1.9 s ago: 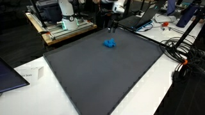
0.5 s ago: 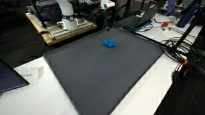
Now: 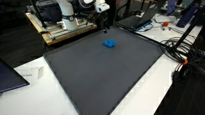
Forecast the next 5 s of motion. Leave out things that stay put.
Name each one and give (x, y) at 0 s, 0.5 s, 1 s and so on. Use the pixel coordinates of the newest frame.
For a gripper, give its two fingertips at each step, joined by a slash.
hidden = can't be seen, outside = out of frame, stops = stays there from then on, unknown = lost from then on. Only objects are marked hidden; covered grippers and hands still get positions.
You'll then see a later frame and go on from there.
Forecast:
gripper: (106, 33)/(109, 29) (105, 35)/(108, 30) (105, 34)/(107, 29) (106, 34)/(109, 28) (103, 37)/(107, 32) (103, 38)/(107, 33) (103, 37)/(107, 32) (102, 37)/(106, 33) (102, 36)/(106, 31) (103, 34)/(108, 29) (102, 35)/(108, 30)

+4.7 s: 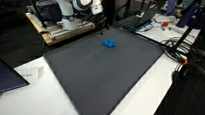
gripper: (102, 34)/(108, 30) (102, 35)/(108, 31) (102, 35)/(109, 30) (103, 35)/(110, 31) (102, 36)/(112, 33) (105, 35)/(114, 32) (101, 35)/(111, 34) (103, 31)/(113, 30) (98, 28)/(109, 28) (96, 30)/(107, 30) (97, 35)/(107, 35)

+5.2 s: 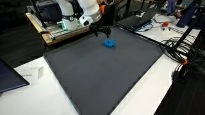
gripper: (97, 36)/(108, 38) (98, 40)/(108, 42) (99, 43)/(109, 45) (102, 44)/(112, 45) (105, 43)/(115, 44) (108, 42)/(118, 43) (111, 44)/(119, 44) (114, 43)/(121, 42) (117, 38)/(123, 37) (116, 30)/(122, 30) (113, 21)/(120, 20)

